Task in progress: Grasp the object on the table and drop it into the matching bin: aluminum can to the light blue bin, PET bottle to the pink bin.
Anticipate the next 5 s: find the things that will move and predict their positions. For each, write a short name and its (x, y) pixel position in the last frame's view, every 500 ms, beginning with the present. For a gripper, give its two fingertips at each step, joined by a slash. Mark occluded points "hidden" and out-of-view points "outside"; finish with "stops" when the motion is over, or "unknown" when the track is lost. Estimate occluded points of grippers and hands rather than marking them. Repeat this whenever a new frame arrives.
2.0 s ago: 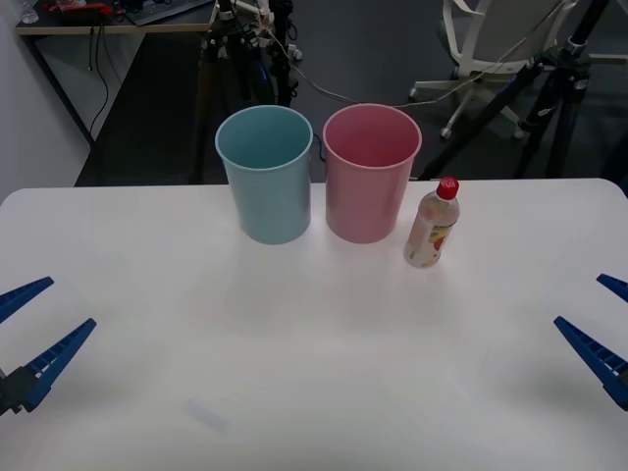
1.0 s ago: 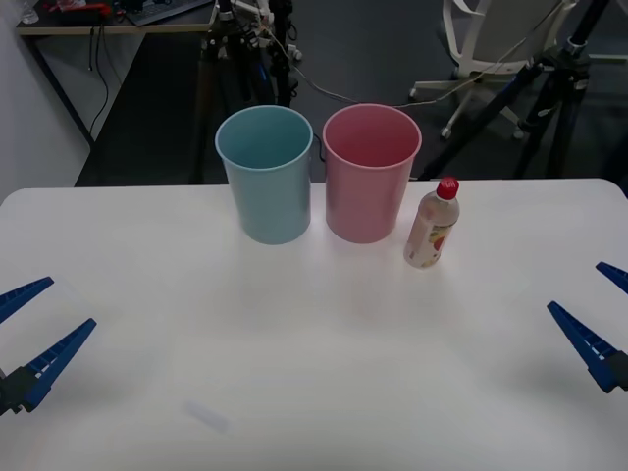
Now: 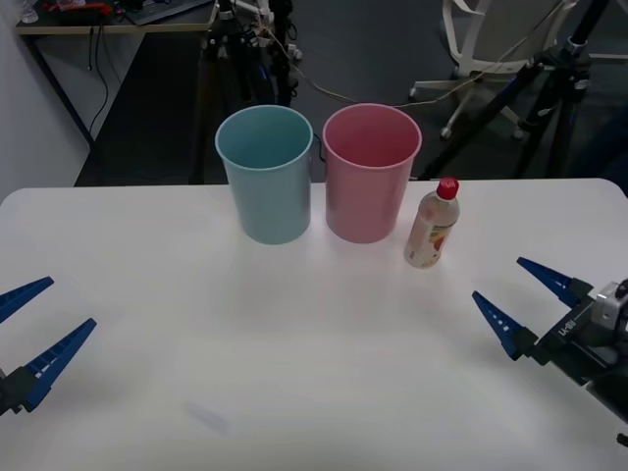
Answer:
clear PET bottle with red cap: (432, 225) (432, 225) (432, 225) (432, 225) (432, 225) (432, 225) (435, 227) (441, 231) (462, 244) (491, 257) (504, 215)
robot's right gripper: (474, 292)/(515, 262) (443, 275)/(486, 247) (428, 260)/(470, 236) (415, 243)/(457, 222) (407, 228)/(451, 209) (402, 219)/(445, 202) (418, 213)/(429, 208) (425, 222)/(435, 217) (453, 247)/(464, 241) (473, 251)/(484, 244) (485, 213)/(497, 205)

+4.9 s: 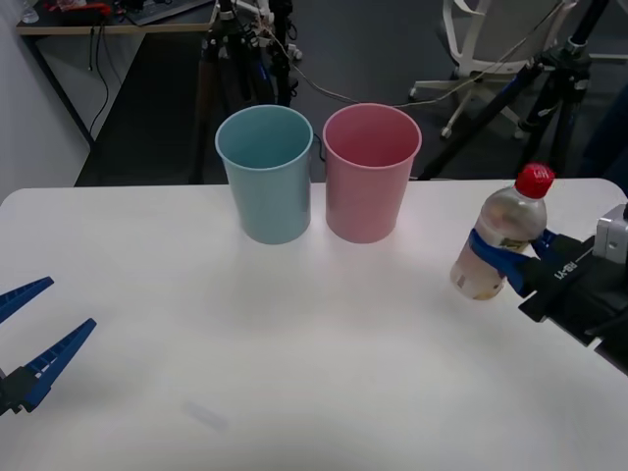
clear PET bottle with red cap: (501, 235) (508, 159) (454, 97) (404, 68) (379, 67) (372, 67) (372, 65) (375, 61) (381, 56) (364, 160) (358, 174)
robot's right gripper: (481, 228)/(493, 221) (485, 153)/(498, 146) (435, 79)/(447, 75) (382, 58)/(394, 54) (361, 59)/(373, 56) (352, 58)/(365, 55) (356, 57)/(368, 54) (360, 53)/(372, 50) (360, 52)/(383, 45) (344, 55)/(399, 41) (344, 55)/(399, 40)

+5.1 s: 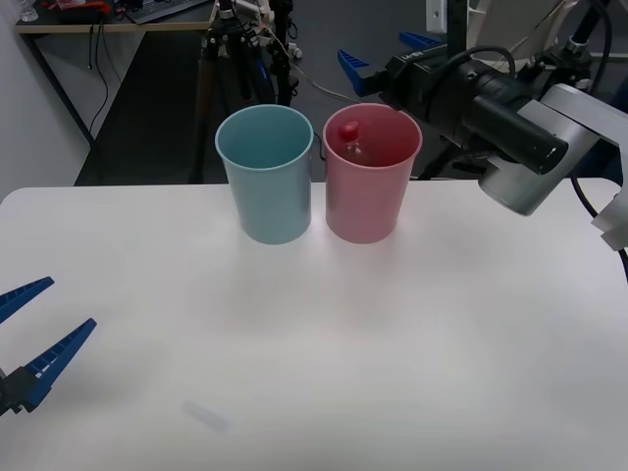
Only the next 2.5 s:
robot's right gripper: (344, 56)/(399, 40) (361, 60)/(417, 41) (390, 91)/(447, 70) (419, 143)/(469, 123) (446, 205)/(492, 176) (459, 267)/(502, 230)

